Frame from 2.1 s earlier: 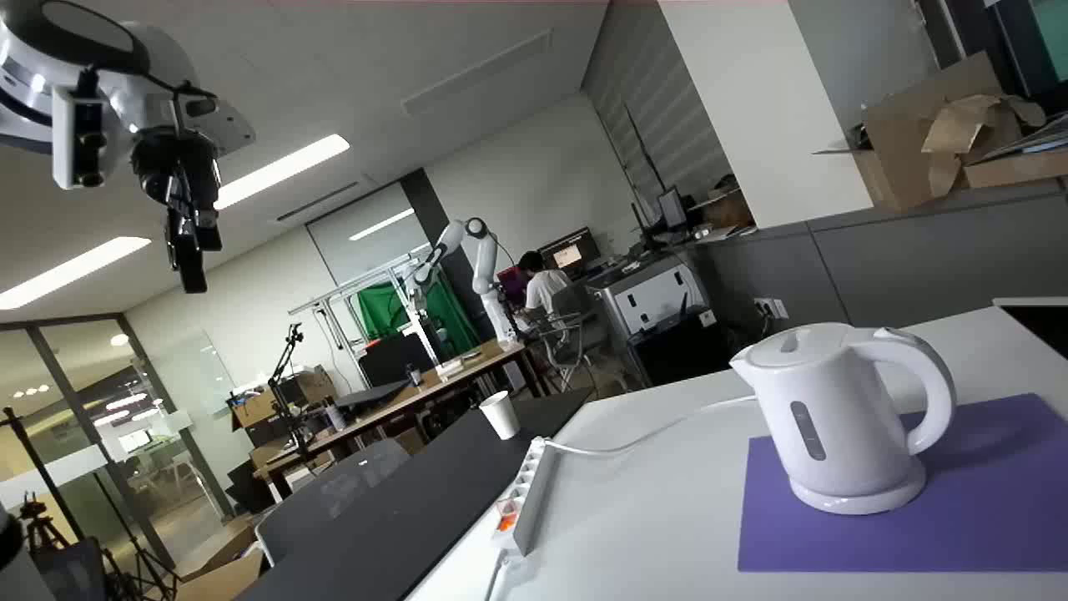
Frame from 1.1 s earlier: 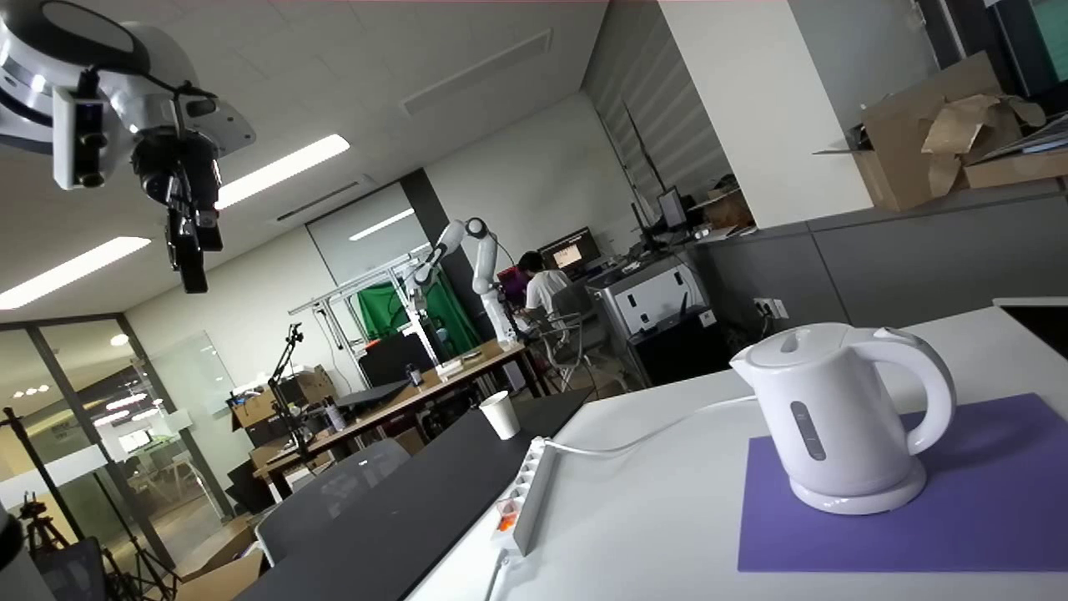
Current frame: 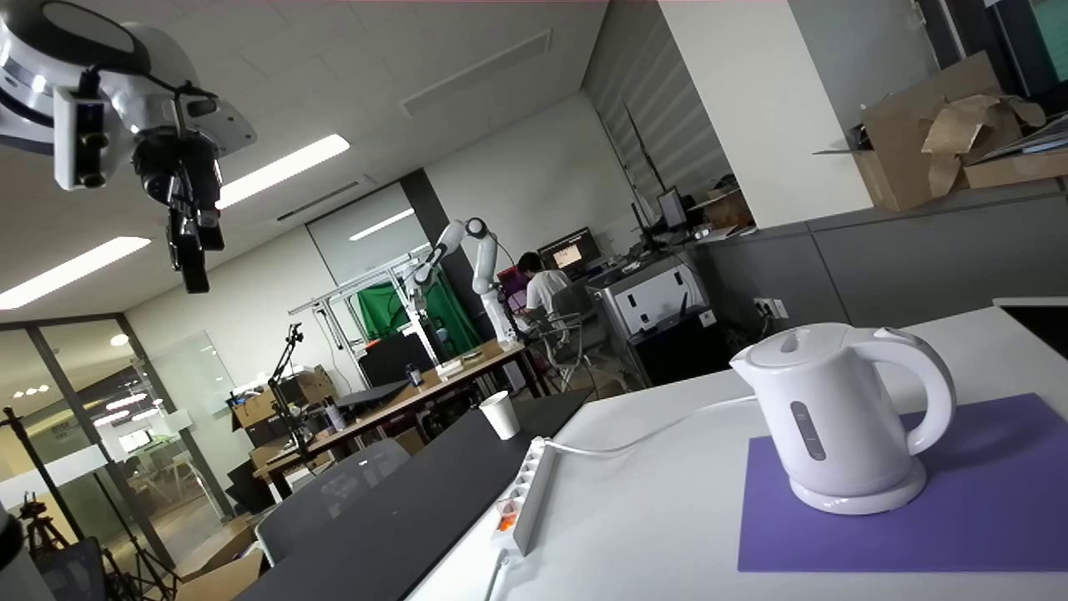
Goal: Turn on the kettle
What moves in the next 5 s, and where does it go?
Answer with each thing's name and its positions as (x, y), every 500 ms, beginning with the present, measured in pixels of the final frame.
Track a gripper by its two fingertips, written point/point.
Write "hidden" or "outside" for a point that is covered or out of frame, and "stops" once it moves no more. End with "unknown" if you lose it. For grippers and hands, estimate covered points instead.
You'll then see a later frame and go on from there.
gripper: (217, 249)/(202, 288) (292, 238)/(278, 278) (350, 248)/(334, 283) (351, 250)/(335, 285) (356, 247)/(340, 282) (469, 173)/(455, 211) (612, 95)/(603, 115) (691, 63)/(691, 63) (704, 59)/(703, 60) (704, 59)/(703, 59) (722, 58)/(721, 59)

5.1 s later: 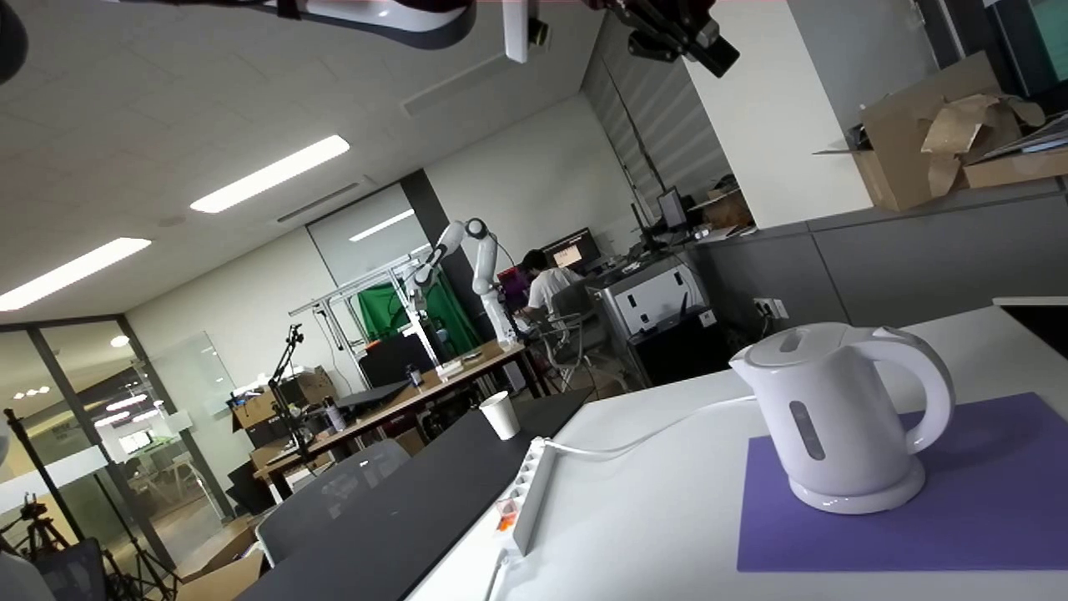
gripper: (732, 63)/(731, 63) (847, 141)/(846, 141) (950, 220)/(949, 220) (940, 274)/(940, 274) (901, 301)/(900, 301) (879, 321)/(879, 321) (901, 311)/(901, 310) (921, 317)/(921, 317) (917, 325)/(916, 325) (903, 325)/(903, 325) (899, 325)/(898, 324)

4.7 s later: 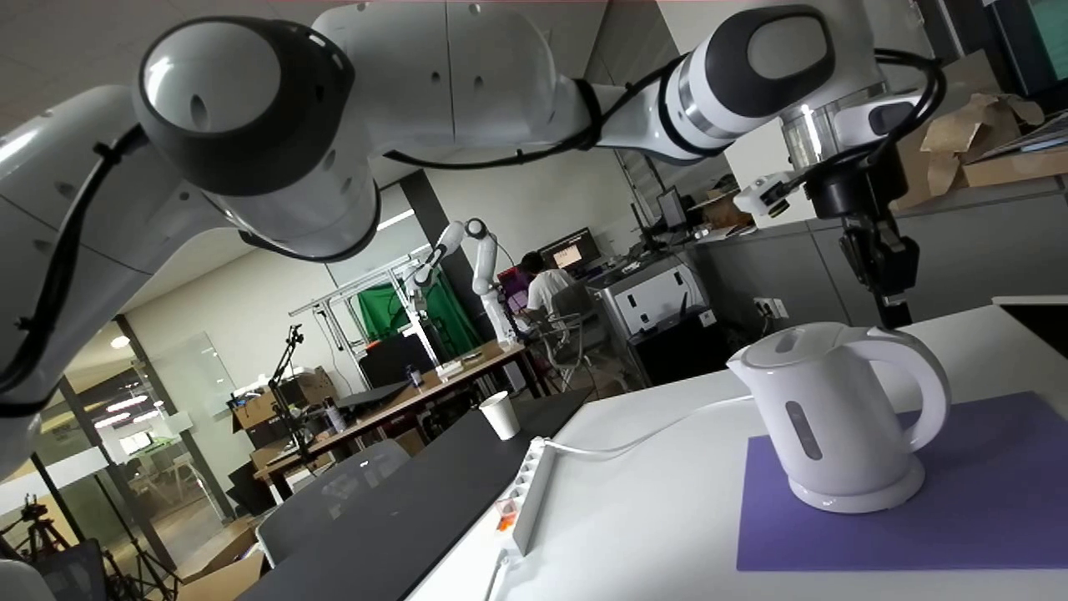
gripper: (900, 325)/(900, 325) (899, 322)/(899, 322) (884, 317)/(884, 316) (867, 313)/(867, 313) (870, 256)/(870, 256) (823, 218)/(823, 218) (799, 201)/(797, 204) (803, 177)/(780, 200) (800, 158)/(762, 201) stops

